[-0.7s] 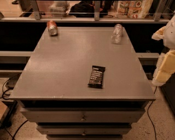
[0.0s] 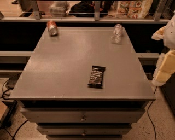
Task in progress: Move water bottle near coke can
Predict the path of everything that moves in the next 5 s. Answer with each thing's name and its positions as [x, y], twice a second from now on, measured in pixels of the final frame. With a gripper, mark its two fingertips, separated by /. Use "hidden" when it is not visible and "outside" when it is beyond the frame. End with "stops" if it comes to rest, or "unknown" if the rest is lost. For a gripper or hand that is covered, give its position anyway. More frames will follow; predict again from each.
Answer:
robot gripper with yellow fingers: [155, 84]/[152, 37] [146, 77]/[149, 35] [136, 70]/[145, 33] [128, 61]/[143, 33] [125, 51]/[145, 29] [124, 44]/[145, 26] [119, 43]/[142, 27] [114, 40]/[136, 28] [109, 39]/[129, 28] [104, 39]/[124, 28] [105, 38]/[118, 31]

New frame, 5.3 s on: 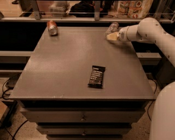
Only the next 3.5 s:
clear plastic water bottle: [112, 30] [109, 29] [108, 25] [107, 27] hidden hidden hidden hidden
robot gripper with yellow fingers: [107, 37]/[113, 33] [108, 36]/[110, 34] [107, 35]/[109, 33] [101, 34]/[102, 33] [92, 36]/[93, 34] [87, 39]/[88, 37] [86, 39]/[87, 37] [82, 44]/[92, 34]

